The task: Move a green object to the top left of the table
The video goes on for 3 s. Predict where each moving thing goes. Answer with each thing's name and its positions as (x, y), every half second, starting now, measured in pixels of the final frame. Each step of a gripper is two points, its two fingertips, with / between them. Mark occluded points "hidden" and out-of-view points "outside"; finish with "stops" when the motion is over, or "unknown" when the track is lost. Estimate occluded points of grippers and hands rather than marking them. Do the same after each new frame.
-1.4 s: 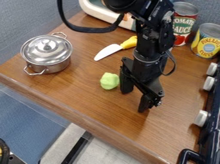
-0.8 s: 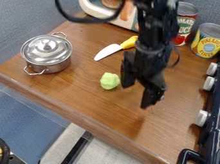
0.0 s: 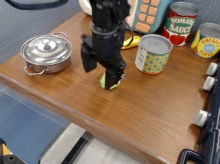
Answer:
small green ball-shaped toy vegetable: (110, 81) (111, 81) (110, 79) (103, 39) (93, 18) (86, 27) (86, 28)
black robot gripper: (89, 70)/(109, 88) (98, 76)/(114, 90) (101, 77)/(116, 90) (92, 40)/(110, 49) (82, 20)/(100, 27) (76, 30)/(92, 35) (75, 31)/(92, 36)

